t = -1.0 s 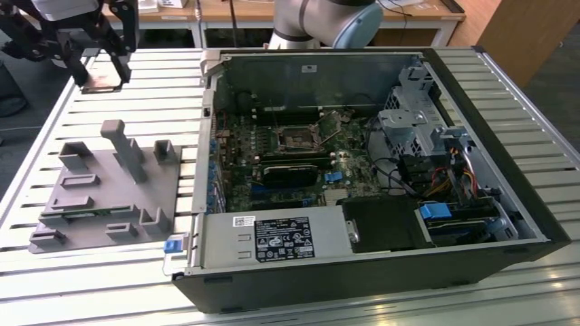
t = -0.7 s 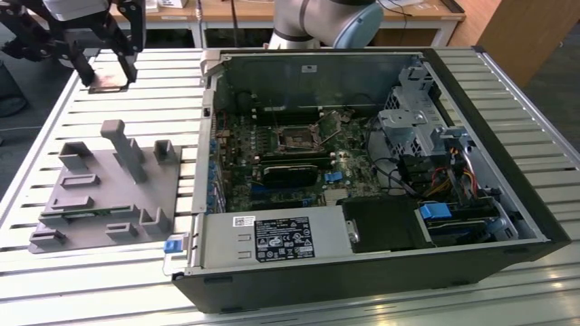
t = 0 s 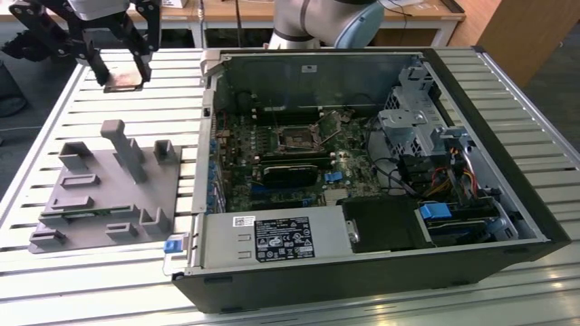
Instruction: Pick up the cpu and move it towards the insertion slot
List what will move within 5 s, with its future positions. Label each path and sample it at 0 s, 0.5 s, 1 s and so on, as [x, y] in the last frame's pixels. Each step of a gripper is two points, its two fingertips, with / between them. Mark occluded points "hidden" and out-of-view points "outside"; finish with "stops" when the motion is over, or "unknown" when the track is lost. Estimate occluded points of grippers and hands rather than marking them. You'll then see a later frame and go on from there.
square metallic CPU: [123, 81] [135, 79] [145, 78] [155, 77] [166, 76] [175, 76] [183, 75] [190, 75] [197, 73] [204, 70] [211, 68]
gripper: [144, 76]/[107, 78] [154, 75]/[118, 77] [166, 74]/[130, 76] [176, 74]/[140, 75] [185, 73]/[150, 75] [194, 72]/[158, 74] [201, 72]/[167, 74] [209, 72]/[174, 73] [216, 71]/[182, 73] [222, 68]/[188, 70] [227, 65]/[194, 67]

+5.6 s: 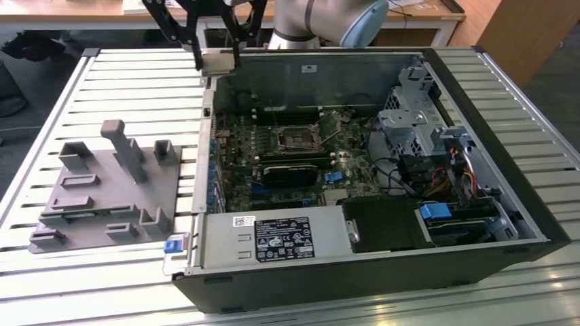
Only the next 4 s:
square metallic CPU: [218, 64] [228, 62] [238, 60] [247, 58] [257, 57] [266, 55] [275, 53] [284, 52] [291, 52]
gripper: [235, 62]/[203, 63] [244, 60]/[212, 61] [253, 58]/[222, 60] [263, 56]/[232, 58] [273, 54]/[243, 56] [281, 53]/[251, 54] [289, 51]/[260, 53] [298, 50]/[268, 51] [306, 49]/[277, 50]

